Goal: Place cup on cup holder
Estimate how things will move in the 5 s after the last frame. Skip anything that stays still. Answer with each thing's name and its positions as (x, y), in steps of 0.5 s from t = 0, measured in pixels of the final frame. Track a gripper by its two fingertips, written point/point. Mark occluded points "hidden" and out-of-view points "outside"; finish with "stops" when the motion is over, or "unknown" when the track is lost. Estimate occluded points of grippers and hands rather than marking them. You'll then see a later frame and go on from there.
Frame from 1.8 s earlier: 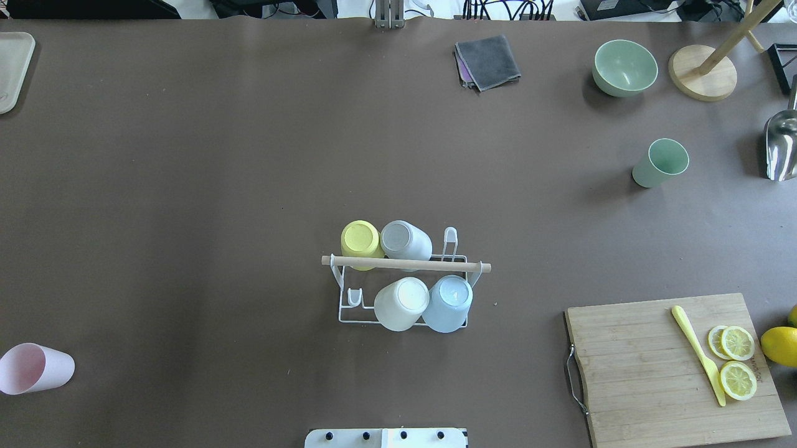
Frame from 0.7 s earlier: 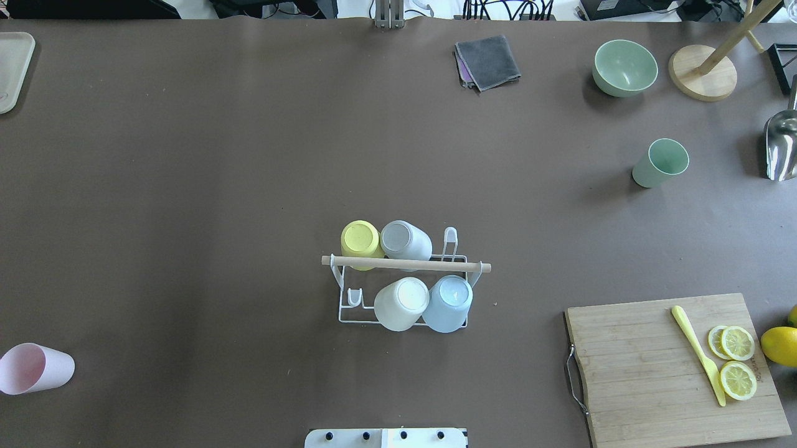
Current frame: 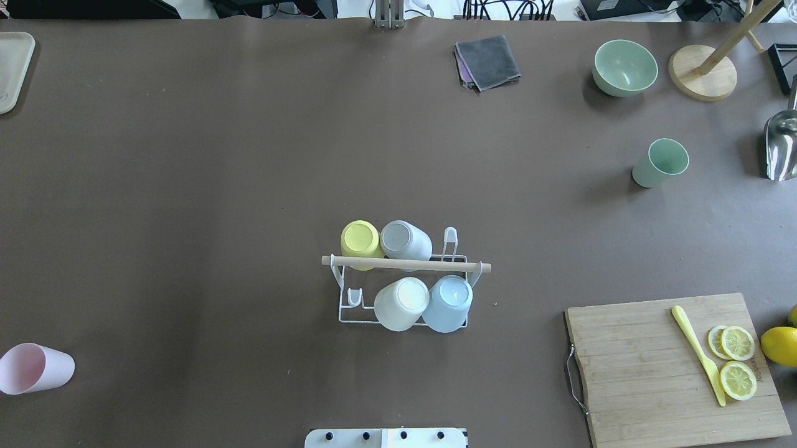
robot's left gripper: outside outside outside outside outside outside outside/(13, 253) (7, 255)/(33, 304) (38, 283)/(57, 334) (56, 312)/(67, 364) (43, 336)/(51, 389)
robot's right gripper: outside outside outside outside outside outside outside outside (794, 131)/outside (744, 128)/(789, 115) (687, 128)/(731, 113)

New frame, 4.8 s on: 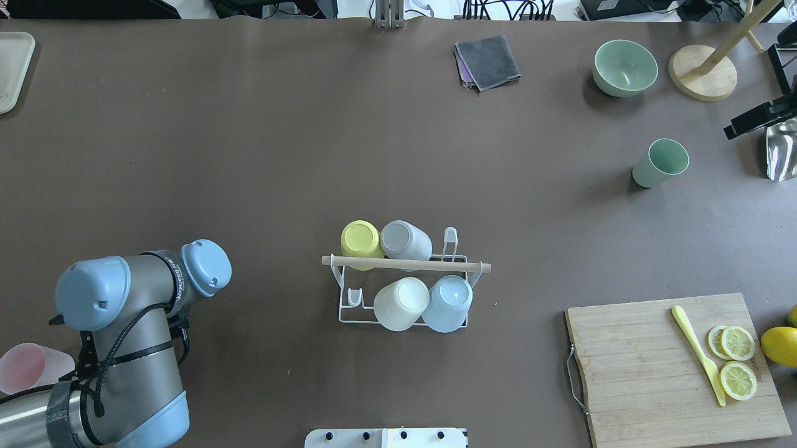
robot's left gripper: (49, 331)/(58, 383) (39, 339)/(47, 391) (33, 342)/(39, 394) (31, 345)/(37, 396) (23, 347)/(29, 398) (21, 348)/(27, 398) (13, 350)/(21, 400) stops
robot's right gripper: (710, 130)/(754, 115) (668, 130)/(710, 111) (657, 154)/(689, 121) (660, 172)/(682, 133) (653, 160)/(669, 119) (641, 149)/(654, 111) (634, 161)/(646, 125) (633, 167)/(643, 131) (641, 168)/(648, 132) (646, 174)/(652, 138) (655, 176)/(660, 140)

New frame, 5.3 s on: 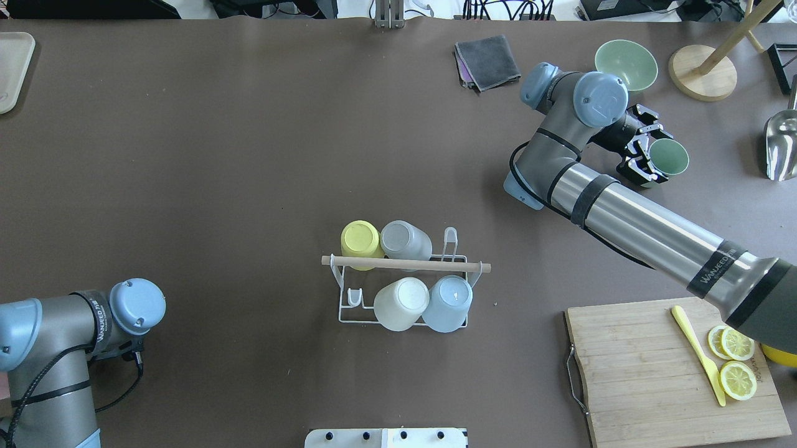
pink cup: (26, 373) (26, 373) (26, 371) hidden hidden (53, 219) (55, 173) (57, 128) (86, 129) (140, 143) (191, 185)
mint green cup: (660, 163) (661, 162) (662, 160) (652, 146) (615, 143) (580, 139) (549, 135) (518, 131) (516, 127) (504, 137) (483, 163)
robot's left gripper: (15, 352)/(24, 402) (18, 353)/(26, 402) (19, 356)/(26, 400) (15, 354)/(21, 393) (22, 292)/(34, 329) (40, 211)/(58, 247) (41, 149)/(65, 187) (41, 113)/(70, 150) (87, 117)/(111, 152) (137, 112)/(154, 149) (214, 158)/(224, 200)
robot's right gripper: (663, 177)/(666, 141) (667, 177)/(670, 141) (671, 173)/(672, 144) (668, 155)/(670, 126) (633, 147)/(637, 115) (592, 161)/(597, 128) (547, 172)/(556, 142) (514, 155)/(526, 125) (508, 148)/(519, 120) (501, 149)/(511, 119) (468, 182)/(477, 150)

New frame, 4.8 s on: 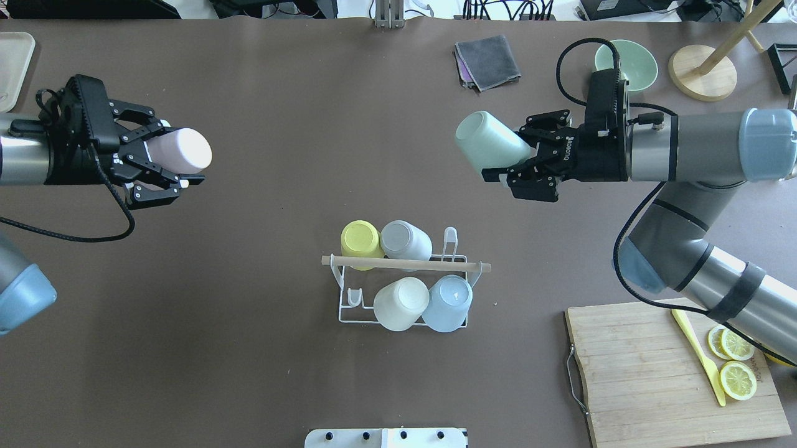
pink cup: (176, 152) (215, 235) (259, 275) (306, 288) (345, 299) (346, 305) (346, 310) (348, 311) (351, 311) (354, 308) (355, 304)
mint green cup: (493, 146) (467, 190) (456, 209) (455, 214) (453, 219) (452, 230) (450, 241) stops
robot's left gripper: (179, 130)/(192, 169) (248, 205)/(251, 253) (283, 250)/(282, 304) (350, 240)/(351, 292) (371, 269)/(372, 320) (367, 281)/(368, 331) (370, 281)/(371, 330) (371, 284)/(371, 333) (374, 284)/(374, 332) (378, 282)/(379, 329) (378, 276)/(380, 323)
robot's right gripper: (482, 166)/(491, 135) (451, 212)/(459, 179) (445, 229)/(452, 195) (442, 234)/(449, 200) (443, 236)/(450, 203) (444, 239)/(452, 199) (448, 237)/(457, 191) (476, 217)/(482, 172) (558, 196)/(568, 161) (650, 153)/(678, 138) (762, 141)/outside

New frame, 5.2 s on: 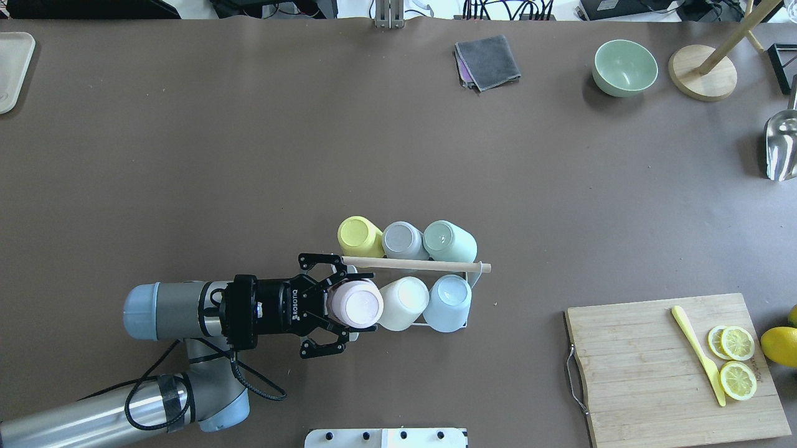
robot's left gripper: (378, 275)/(380, 322) (377, 273)/(380, 320) (372, 264)/(376, 325) (368, 247)/(373, 309) (363, 176)/(373, 236) (342, 130)/(359, 182) (281, 118)/(304, 160) (190, 115)/(219, 156) (56, 84)/(101, 126) outside/(18, 137) outside

